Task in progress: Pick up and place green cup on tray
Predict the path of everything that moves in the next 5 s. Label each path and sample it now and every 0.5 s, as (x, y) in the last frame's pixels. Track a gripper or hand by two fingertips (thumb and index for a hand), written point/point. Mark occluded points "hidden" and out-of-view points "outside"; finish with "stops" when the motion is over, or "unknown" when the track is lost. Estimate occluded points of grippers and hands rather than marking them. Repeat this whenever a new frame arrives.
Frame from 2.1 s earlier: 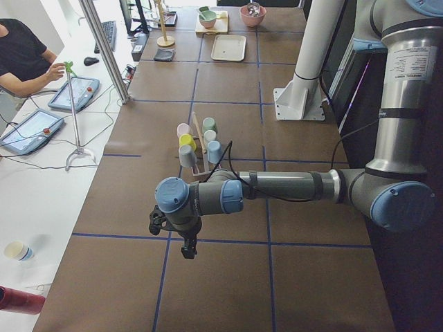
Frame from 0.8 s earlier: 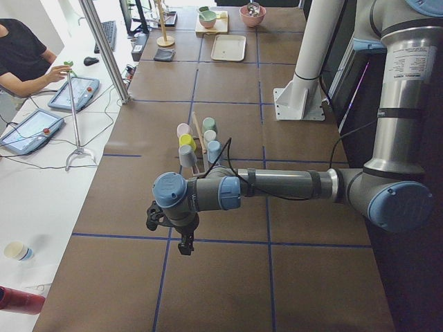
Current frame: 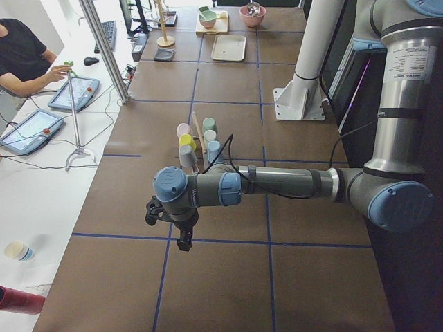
cream tray: (228, 48) (228, 48) (228, 48) (228, 48) (228, 48) (228, 48) (228, 48) (228, 48) (225, 47) (223, 46) (222, 63)
robot's right gripper: (215, 9)/(215, 4) (224, 17)/(225, 12) (228, 29)/(229, 24) (231, 37)/(232, 32) (232, 39)/(234, 33) (233, 39)/(234, 36) (233, 40)/(234, 36) (234, 39)/(234, 39) (232, 39)/(233, 38) (228, 33)/(228, 33) (219, 37)/(219, 37)

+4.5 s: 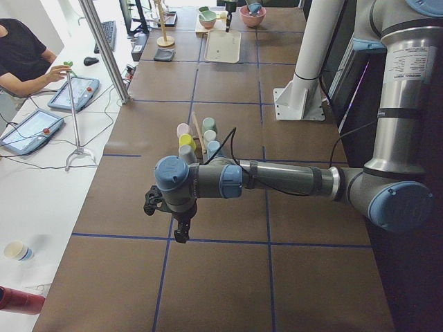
cream tray: (223, 46) (222, 64) (221, 81) (222, 94) (226, 102) stops
person's hand: (67, 66)/(71, 68) (67, 66)/(71, 68) (67, 66)/(71, 68) (67, 66)/(71, 68) (67, 66)/(71, 68) (67, 66)/(71, 68) (62, 66)/(65, 67) stops
robot's left gripper: (187, 238)/(193, 213) (187, 237)/(193, 212) (186, 236)/(193, 212) (187, 237)/(193, 212) (188, 238)/(194, 213) (186, 234)/(193, 209) (178, 193)/(190, 172) (184, 151)/(201, 138) (195, 130)/(214, 127) (203, 113)/(222, 118) (211, 106)/(228, 119)
robot's right gripper: (227, 33)/(227, 33) (219, 38)/(219, 38) (220, 63)/(220, 63) (228, 82)/(229, 82) (230, 84)/(230, 84) (229, 83)/(229, 80) (223, 70)/(225, 64) (217, 56)/(218, 49) (213, 45)/(213, 37) (213, 34)/(212, 27) (212, 30)/(211, 24)

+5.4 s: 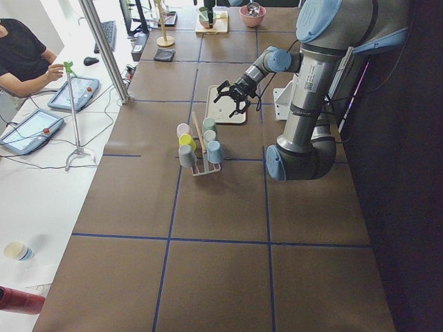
robot's left gripper: (214, 105)/(228, 118) (215, 106)/(227, 118) (214, 109)/(225, 121) (212, 113)/(222, 125) (208, 117)/(218, 129) (206, 121)/(215, 132) (206, 122)/(215, 133) stops

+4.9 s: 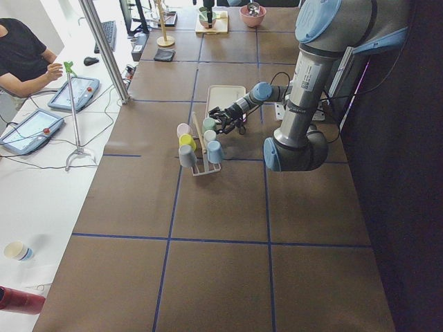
green cup: (210, 127) (210, 127) (209, 126) (207, 126) (206, 124) (207, 121) (207, 119) (207, 114) (206, 102) (210, 91) (215, 81)
robot's left gripper: (205, 124)/(214, 135) (204, 124)/(214, 135) (204, 125)/(214, 136) (202, 126)/(210, 134) (201, 125)/(208, 134) (202, 122)/(209, 130) (202, 119)/(209, 127) (202, 114)/(209, 122) (200, 102)/(208, 111) (203, 89)/(212, 100) (209, 79)/(218, 85)

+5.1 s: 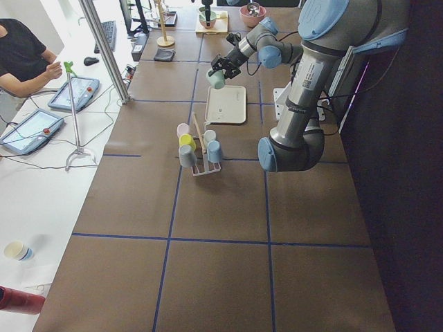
green cup: (216, 79) (214, 83) (211, 87) (212, 90) (215, 91) (219, 92) stops
robot's left gripper: (209, 77)/(218, 82) (209, 73)/(218, 72) (206, 83)/(214, 78) (210, 96)/(217, 90) (219, 94)/(226, 88) (218, 93)/(225, 87) (216, 96)/(223, 90) (216, 97)/(223, 92) (216, 96)/(223, 90) (216, 97)/(226, 89) (215, 91)/(226, 83)
robot's right gripper: (209, 28)/(209, 22) (208, 25)/(208, 18) (206, 18)/(206, 13) (207, 11)/(207, 7) stops

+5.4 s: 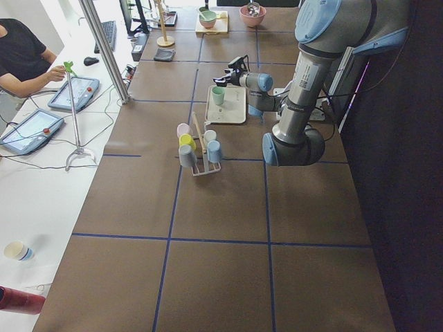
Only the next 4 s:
reacher stick with green handle: (75, 118) (75, 118) (75, 118) (74, 117) (72, 115) (69, 113) (67, 112) stops
person's hand: (63, 66)/(66, 69) (63, 68)/(67, 71) (63, 69)/(67, 72) (63, 70)/(68, 73) (60, 68)/(68, 70) (58, 65)/(67, 68) (55, 63)/(66, 66) (53, 62)/(63, 65) (51, 61)/(61, 64)
robot's left gripper: (214, 80)/(225, 72) (208, 75)/(219, 66) (206, 72)/(218, 63) (204, 68)/(216, 59) (195, 85)/(207, 73) (189, 117)/(201, 105) (185, 153)/(196, 138) (176, 187)/(185, 166) (178, 218)/(187, 196)
robot's right gripper: (208, 10)/(208, 6) (208, 9)/(207, 5) (207, 6)/(207, 1) (209, 3)/outside (213, 5)/outside stops

